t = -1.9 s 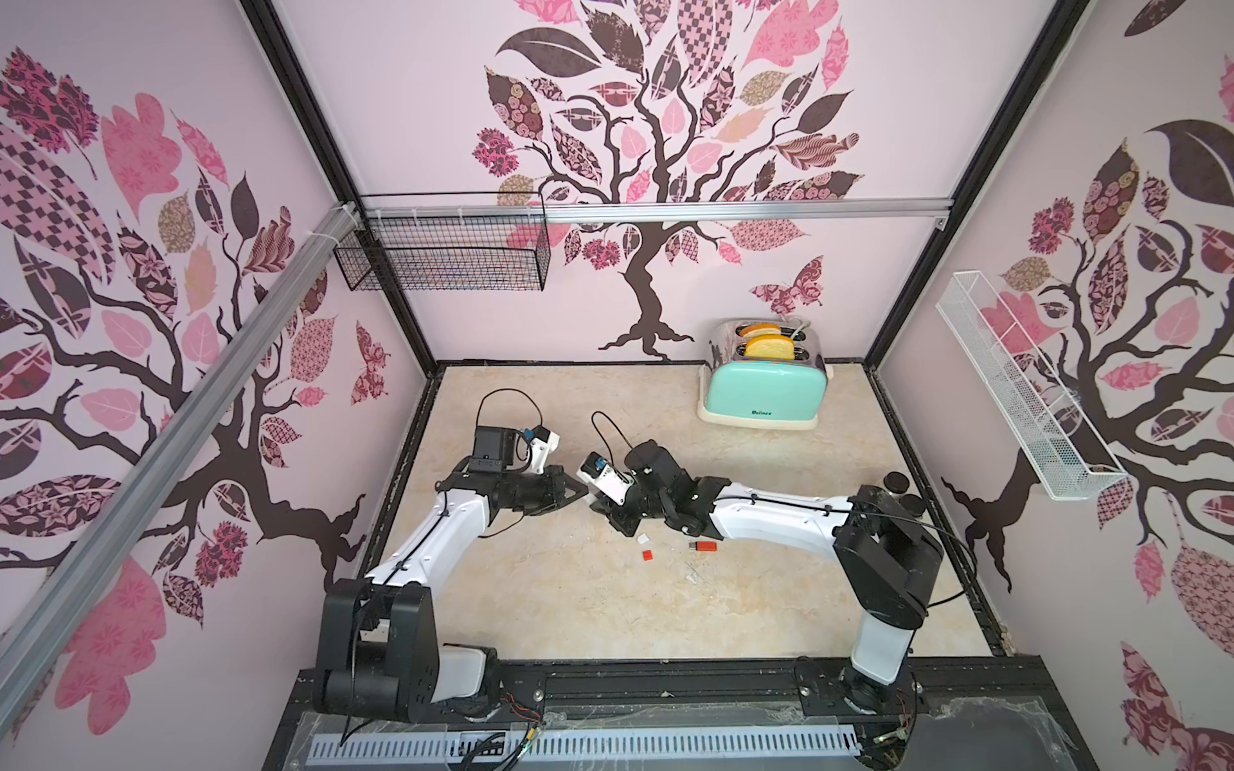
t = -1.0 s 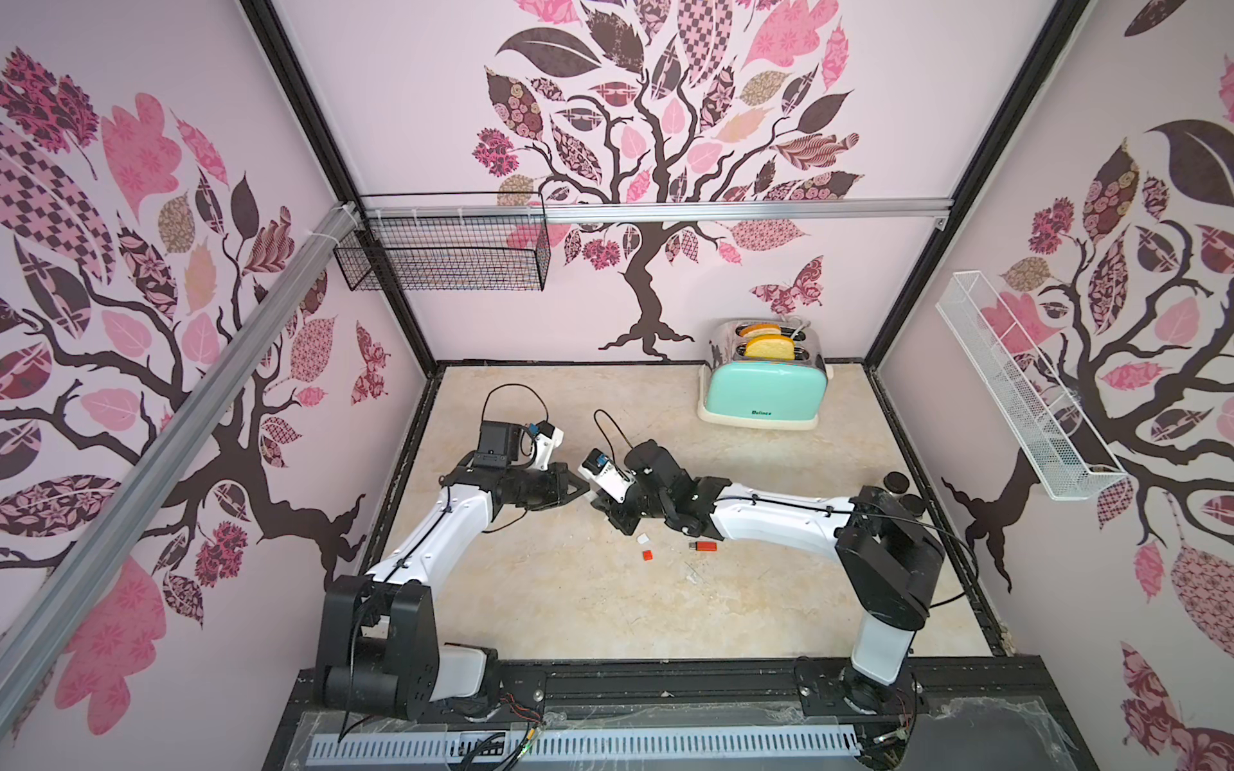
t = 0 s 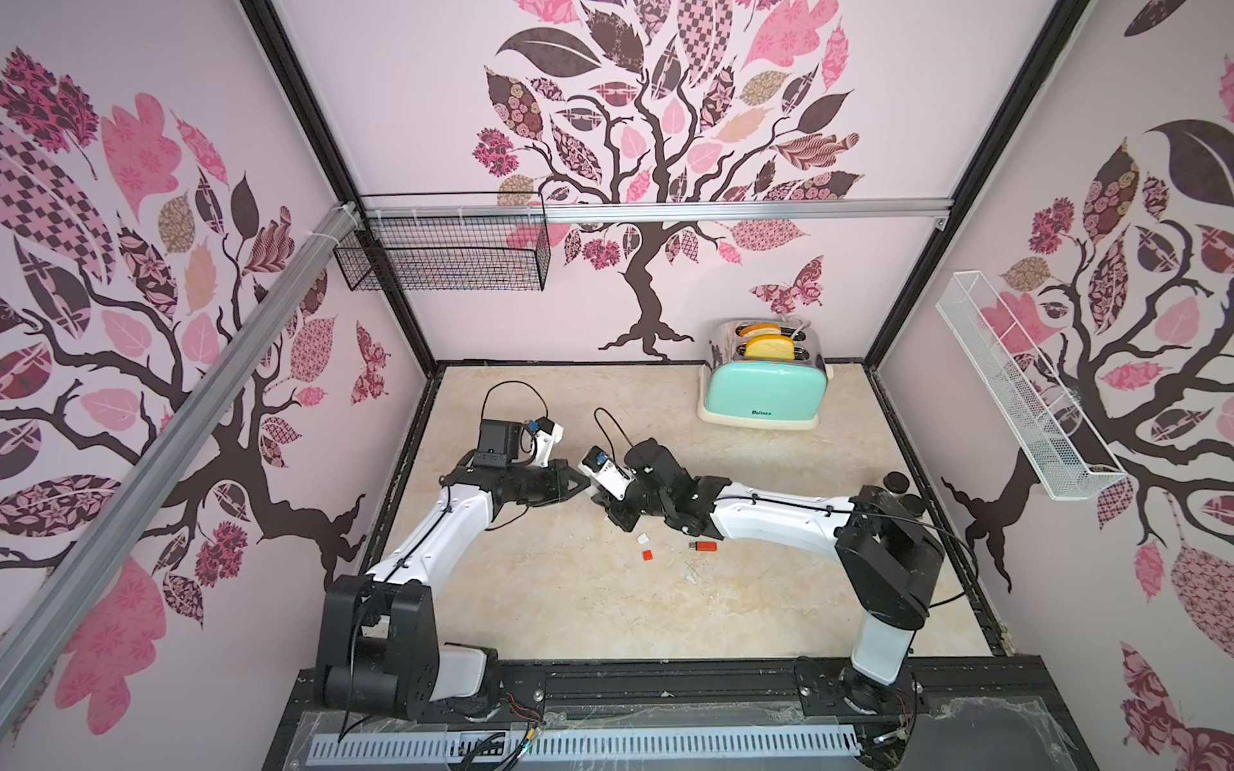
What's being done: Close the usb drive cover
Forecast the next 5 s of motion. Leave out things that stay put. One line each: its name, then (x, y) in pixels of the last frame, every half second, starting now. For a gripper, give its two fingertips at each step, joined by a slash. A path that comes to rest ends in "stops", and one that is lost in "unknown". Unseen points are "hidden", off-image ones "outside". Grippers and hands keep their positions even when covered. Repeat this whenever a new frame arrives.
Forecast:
white usb drive: (594, 490) (610, 486) (639, 482) (650, 486) (654, 494) (657, 503) stops
robot's left gripper: (586, 486)/(589, 485) (576, 494)/(593, 488) (555, 499)/(582, 491) (545, 500)/(578, 494) (527, 499)/(567, 498) stops
robot's right gripper: (591, 498)/(594, 492) (592, 494)/(595, 488) (637, 475)/(640, 469) (648, 484)/(651, 479) (651, 487)/(652, 481) (658, 507)/(658, 501) (658, 512)/(659, 505) (657, 519)/(658, 505) (649, 508)/(664, 476) (630, 494)/(674, 484) (633, 505)/(674, 505)

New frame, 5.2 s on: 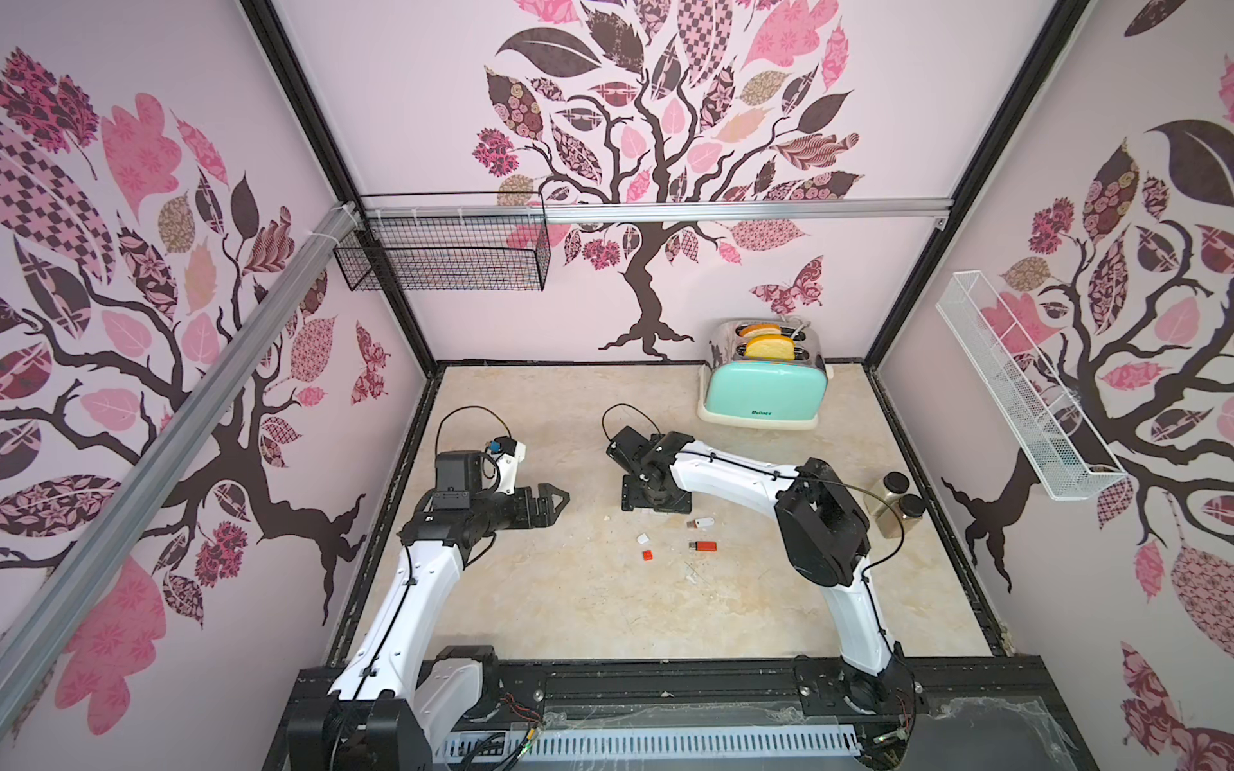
robot's right gripper: (635, 501)/(676, 503) (636, 508)/(674, 510) (637, 510)/(669, 511) (641, 508)/(665, 510) (650, 498)/(676, 502) (646, 502)/(672, 505) (638, 506)/(678, 510) (655, 504)/(698, 499) (638, 515)/(670, 489) (640, 530)/(648, 496) (648, 550)/(648, 528)

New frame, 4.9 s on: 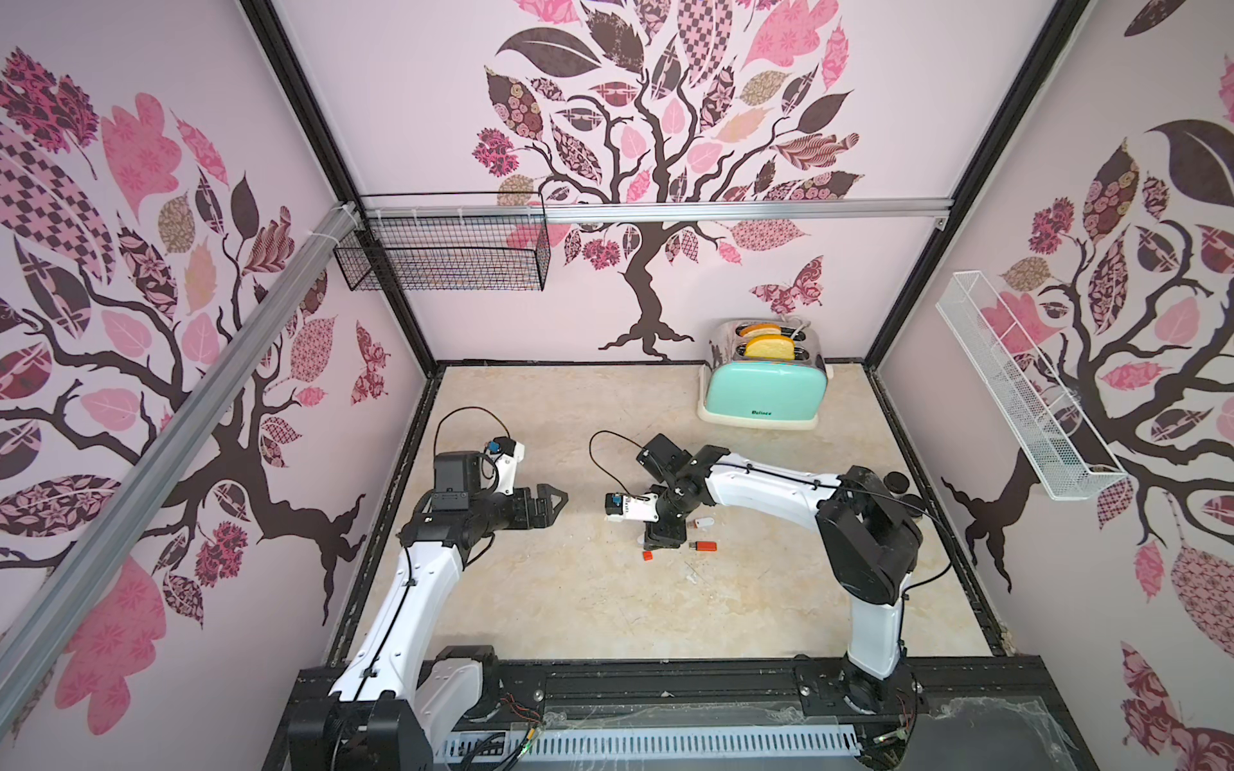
white usb cap: (642, 540) (642, 540) (642, 540) (642, 540) (642, 540) (642, 540) (642, 538) (634, 530) (620, 517) (599, 509) (584, 502)
robot's left gripper: (526, 499)/(566, 497) (526, 499)/(566, 498) (526, 499)/(566, 497) (526, 499)/(566, 497) (526, 498)/(566, 497) (526, 499)/(566, 497) (526, 499)/(566, 497) (529, 499)/(568, 496) (543, 494)/(573, 488) (564, 492)/(583, 487) (577, 496)/(590, 493)
robot's right gripper: (648, 548)/(647, 523) (646, 548)/(645, 529) (645, 550)/(644, 531) (645, 545)/(645, 533) (647, 547)/(646, 536) (646, 548)/(645, 536) (644, 546)/(644, 540) (644, 542)/(644, 536) (624, 524)/(626, 517) (592, 505)/(595, 499) (582, 508)/(585, 502)

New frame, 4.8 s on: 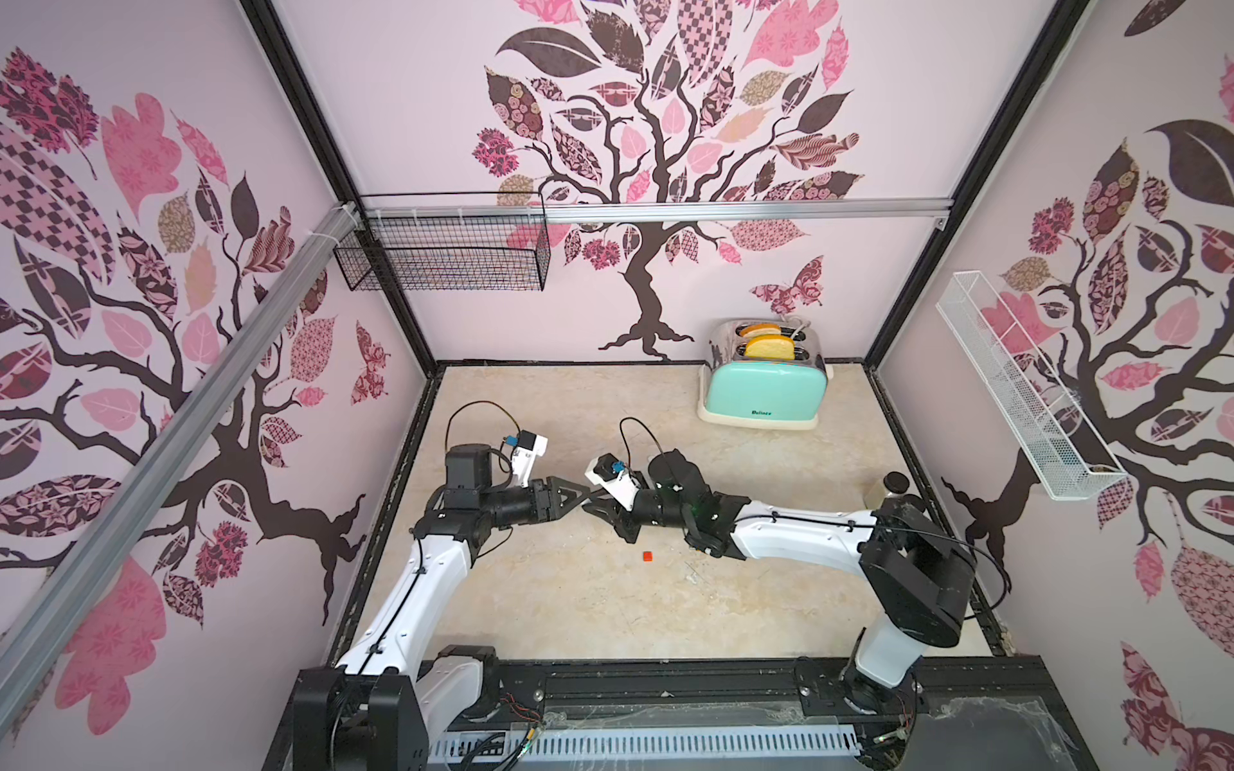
robot's left gripper: (575, 495)/(589, 492) (582, 498)/(591, 496) (583, 497)/(586, 496) (579, 496)/(582, 495) (572, 495)/(575, 494) (562, 492)/(565, 491) stops
robot's right gripper: (583, 507)/(586, 501) (583, 506)/(585, 499) (584, 503)/(587, 497) (610, 526)/(623, 495) (657, 513)/(677, 483) (679, 515)/(700, 493) (691, 527)/(709, 504) (693, 532)/(706, 514) (696, 531)/(704, 520) stops

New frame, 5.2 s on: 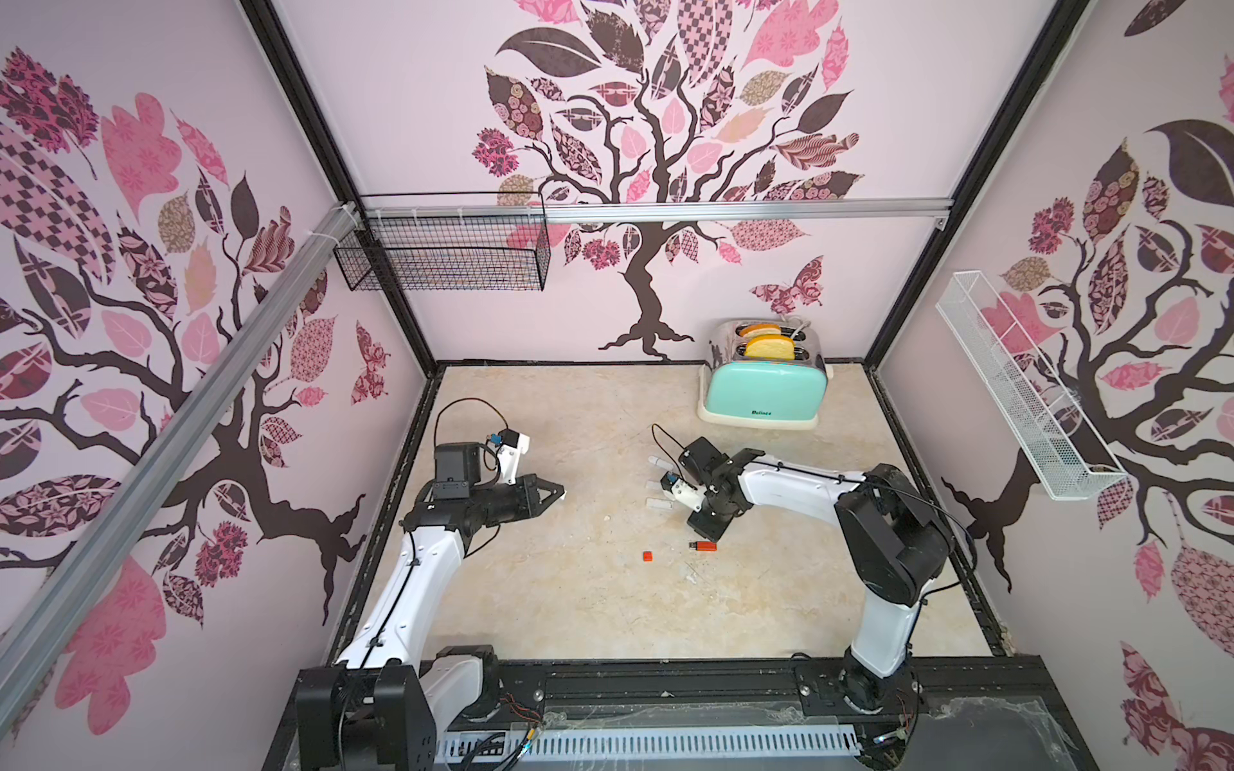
white usb cap: (563, 493) (570, 496) (581, 500) (590, 501) stops
white usb drive: hidden (674, 515) (632, 511) (607, 511) (604, 513) (600, 514) (600, 513) (600, 511) (599, 508) stops
robot's left gripper: (559, 491)/(561, 490) (561, 492)/(564, 491) (577, 498)/(580, 497) stops
robot's right gripper: (702, 531)/(706, 526) (686, 514)/(689, 509) (629, 520)/(631, 513) (608, 521)/(611, 514) (603, 522)/(605, 516) (598, 524)/(601, 518) (598, 524)/(601, 518) (600, 521)/(603, 515) (600, 521)/(603, 515) (599, 521)/(602, 515) (592, 508)/(595, 502)

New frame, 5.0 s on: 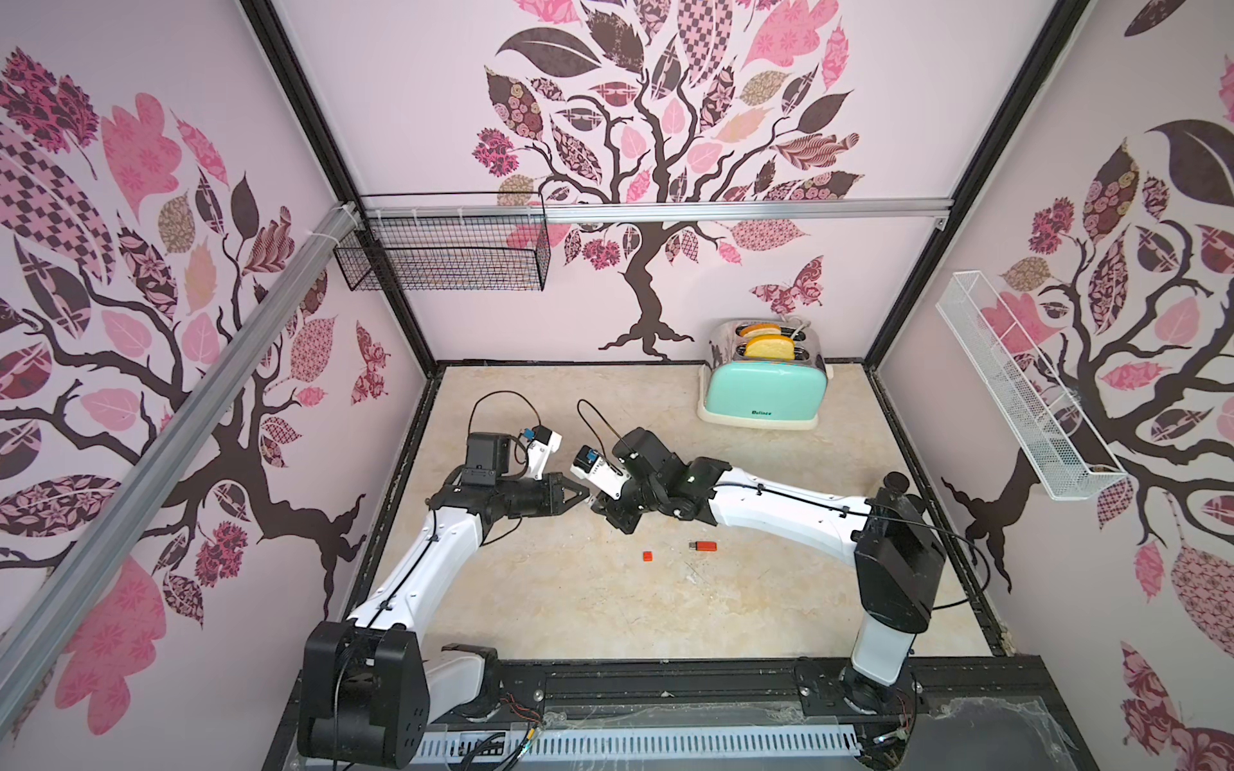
white usb cap: (590, 495) (589, 491) (588, 487) (604, 476) (626, 471) (645, 487) (650, 509) (651, 519) stops
white usb drive: (598, 501) (597, 498) (596, 494) (611, 485) (634, 480) (655, 492) (659, 512) (660, 521) stops
robot's left gripper: (586, 494)/(588, 494) (587, 489)/(590, 489) (586, 483)/(589, 483) (582, 486)/(591, 485) (559, 495)/(581, 493) (537, 497)/(572, 498) (523, 499)/(565, 501) stops
robot's right gripper: (592, 508)/(595, 502) (591, 503)/(594, 497) (590, 497)/(593, 491) (588, 490)/(592, 485) (640, 480)/(644, 475) (652, 495)/(654, 489) (664, 517)/(665, 511) (662, 528)/(663, 522) (661, 533)/(663, 518) (663, 534)/(675, 489) (679, 499)/(708, 462)

